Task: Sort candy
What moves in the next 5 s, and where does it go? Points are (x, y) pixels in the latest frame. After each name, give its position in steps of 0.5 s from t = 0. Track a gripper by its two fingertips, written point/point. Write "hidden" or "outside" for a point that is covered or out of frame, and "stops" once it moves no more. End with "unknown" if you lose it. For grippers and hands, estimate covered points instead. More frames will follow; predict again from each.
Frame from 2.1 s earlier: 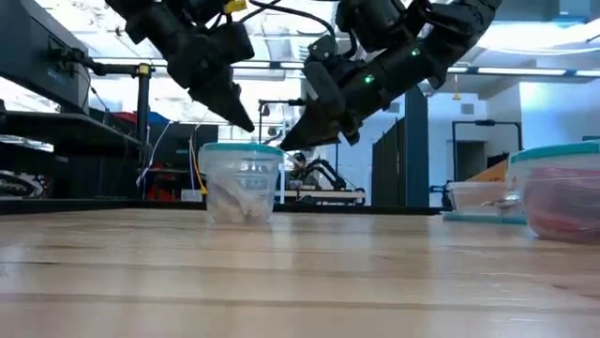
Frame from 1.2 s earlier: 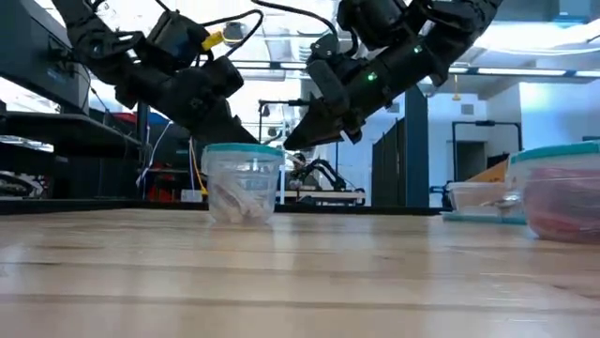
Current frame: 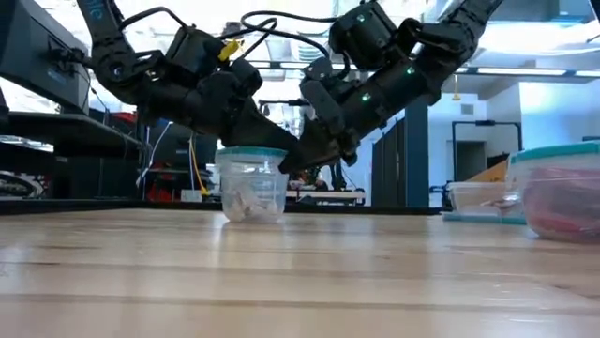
round clear container with teal lid: (253, 183) (231, 182) (231, 182) (232, 184) (229, 183) (228, 183) (224, 180) (215, 178) (208, 180) (201, 180) (199, 181)
left gripper: (300, 146)/(290, 155) (276, 121)/(234, 124) (205, 150)/(191, 146) (207, 171)/(202, 170) (212, 167)/(207, 165) (216, 163)/(212, 162) (219, 161)/(215, 161) (228, 152)/(223, 152) (243, 134)/(237, 136) (213, 136)/(208, 137) (187, 150)/(182, 149)
right gripper: (278, 169)/(284, 173) (303, 127)/(308, 131) (282, 146)/(287, 149) (277, 145)/(283, 148) (283, 153)/(288, 157) (280, 150)/(286, 155) (265, 152)/(272, 158) (259, 178)/(267, 184) (265, 187)/(273, 193) (258, 166)/(265, 172) (250, 147)/(257, 153)

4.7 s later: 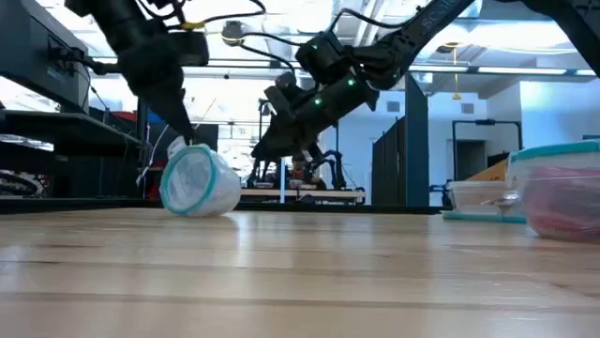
round clear container with teal lid: (200, 180) (199, 181) (200, 180) (206, 177) (206, 181) (203, 181) (201, 180) (202, 180) (204, 180) (212, 177) (220, 180)
left gripper: (194, 141)/(188, 141) (183, 156)/(178, 155) (196, 152)/(191, 151) (218, 143)/(213, 144) (219, 156)/(212, 157) (189, 161)/(182, 160) (158, 166)/(152, 163) (170, 160)/(163, 158) (182, 153)/(175, 153) (193, 148)/(186, 150) (212, 136)/(206, 137)
right gripper: (251, 154)/(259, 160) (248, 143)/(256, 148) (231, 173)/(242, 181) (236, 183)/(244, 190) (237, 180)/(246, 185) (241, 174)/(249, 179) (245, 168)/(251, 172) (243, 159)/(250, 163) (241, 149)/(249, 155) (248, 173)/(254, 176) (270, 182)/(278, 186)

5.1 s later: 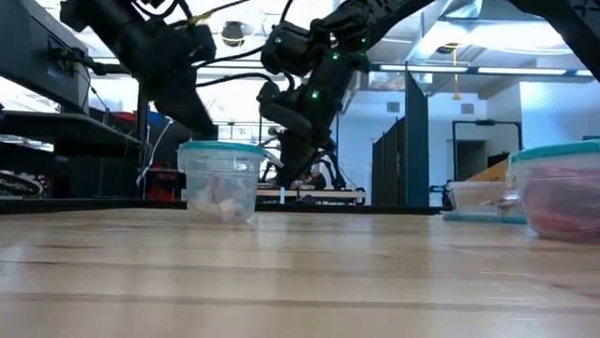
round clear container with teal lid: (222, 180) (228, 180) (235, 180) (237, 180) (237, 180) (232, 180) (220, 180) (210, 183) (203, 186) stops
left gripper: (216, 133)/(210, 134) (233, 140)/(227, 141) (250, 146)/(244, 148) (266, 148)/(259, 150) (271, 147)/(265, 150) (258, 134)/(253, 137) (232, 139)/(227, 139) (232, 160)/(227, 159) (223, 130)/(219, 131) (200, 137)/(195, 137) (198, 148)/(188, 149)
right gripper: (276, 182)/(284, 187) (282, 183)/(290, 187) (288, 184)/(295, 187) (284, 182)/(291, 186) (288, 179)/(296, 182) (306, 149)/(313, 152) (348, 121)/(354, 124) (398, 128)/(405, 130) (372, 118)/(379, 121) (290, 141)/(297, 145) (246, 159)/(253, 163)

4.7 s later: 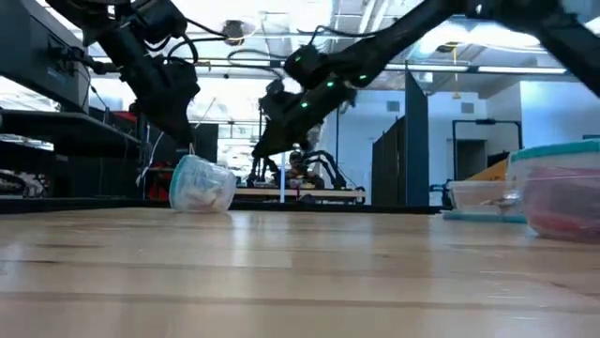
round clear container with teal lid: (202, 185) (204, 183) (205, 181) (170, 181) (142, 181) (141, 181) (143, 181) (143, 181) (139, 179) (134, 177) (131, 179)
left gripper: (192, 147)/(187, 146) (202, 149)/(190, 150) (211, 150)/(193, 153) (215, 147)/(195, 149) (177, 149)/(164, 149) (150, 155)/(141, 155) (148, 160)/(139, 159) (148, 163)/(139, 162) (158, 162)/(150, 162) (168, 161)/(160, 161) (187, 131)/(179, 135)
right gripper: (251, 155)/(259, 159) (242, 161)/(249, 165) (232, 167)/(239, 172) (227, 170)/(233, 174) (205, 151)/(212, 157) (183, 142)/(190, 150) (168, 148)/(176, 155) (158, 157)/(166, 164) (166, 183)/(173, 189) (173, 208)/(180, 213) (222, 129)/(228, 133)

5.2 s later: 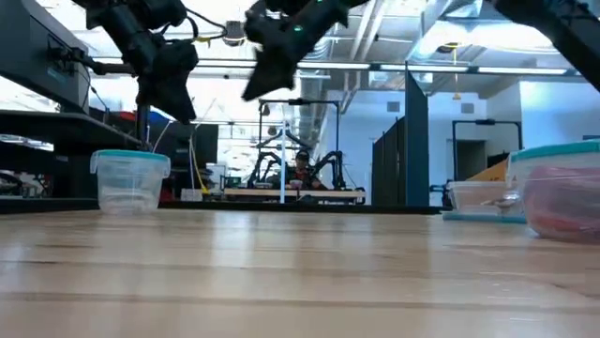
rectangular clear container with brown candy: (486, 199) (486, 199) (486, 199) (486, 199) (486, 199) (466, 187) (414, 169) (381, 201) stops
rectangular clear lid with teal rim: (489, 217) (489, 217) (489, 217) (489, 217) (489, 217) (489, 217) (489, 217) (489, 217) (489, 217) (489, 217) (481, 205)
right gripper: (242, 98)/(247, 100) (343, 120)/(348, 119) (408, 120)/(413, 120) (449, 163)/(457, 163) (460, 190)/(467, 189) (445, 188)/(451, 188) (390, 162)/(395, 162) (367, 178)/(373, 178) (423, 136)/(429, 135) (458, 192)/(463, 192) (467, 195)/(472, 194)

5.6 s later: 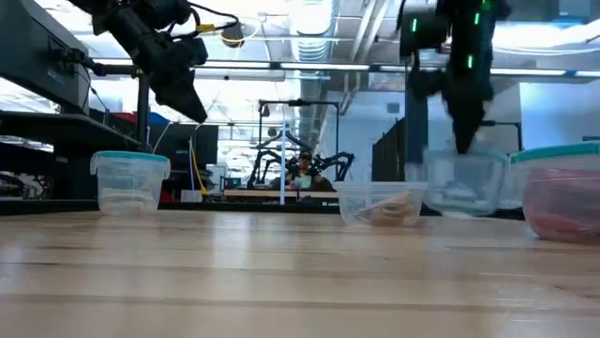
rectangular clear lid with teal rim: (464, 182) (441, 127) (455, 126) (453, 126) (453, 126) (453, 126) (456, 125) (427, 68) (407, 19) (394, 17) (381, 30)
left gripper: (207, 118)/(202, 123) (217, 110)/(211, 115) (222, 105)/(215, 112) (221, 105)/(215, 112) (221, 105)/(215, 112) (221, 105)/(215, 112) (221, 105)/(215, 112) (225, 101)/(219, 107) (233, 93)/(228, 100) (243, 96)/(240, 105) (255, 106)/(251, 110)
right gripper: (459, 154)/(465, 153) (454, 72)/(458, 71) (466, 69)/(472, 69) (465, 69)/(471, 69) (465, 69)/(471, 69) (465, 69)/(471, 69) (467, 69)/(472, 68) (455, 8)/(460, 8) outside outside outside

